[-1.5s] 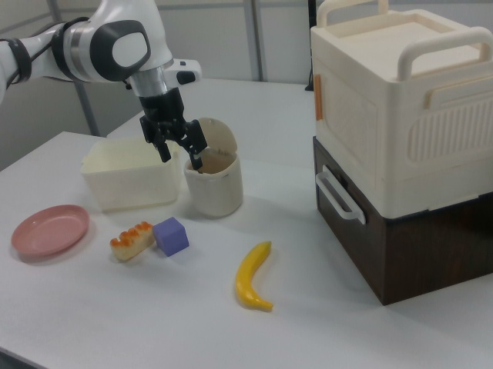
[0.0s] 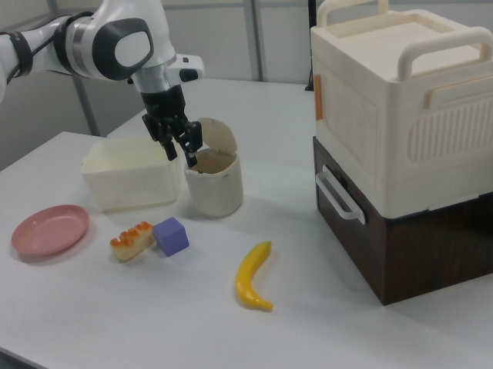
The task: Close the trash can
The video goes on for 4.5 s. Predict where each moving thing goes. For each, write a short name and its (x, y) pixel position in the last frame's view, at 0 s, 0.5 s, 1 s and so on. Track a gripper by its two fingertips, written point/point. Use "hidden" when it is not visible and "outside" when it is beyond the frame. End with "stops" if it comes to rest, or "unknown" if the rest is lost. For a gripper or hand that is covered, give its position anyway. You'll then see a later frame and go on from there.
small white trash can: (214, 172) (214, 172) (214, 172) (214, 172) (214, 173) (214, 179) (214, 183) stops
robot gripper: (173, 159)/(193, 165) (185, 136)/(199, 140) (197, 112)/(205, 114) (208, 94)/(211, 94) (215, 120)/(218, 120) (210, 149)/(213, 149) (205, 164)/(209, 165) (196, 158)/(206, 160) (175, 151)/(199, 158) (160, 147)/(193, 156)

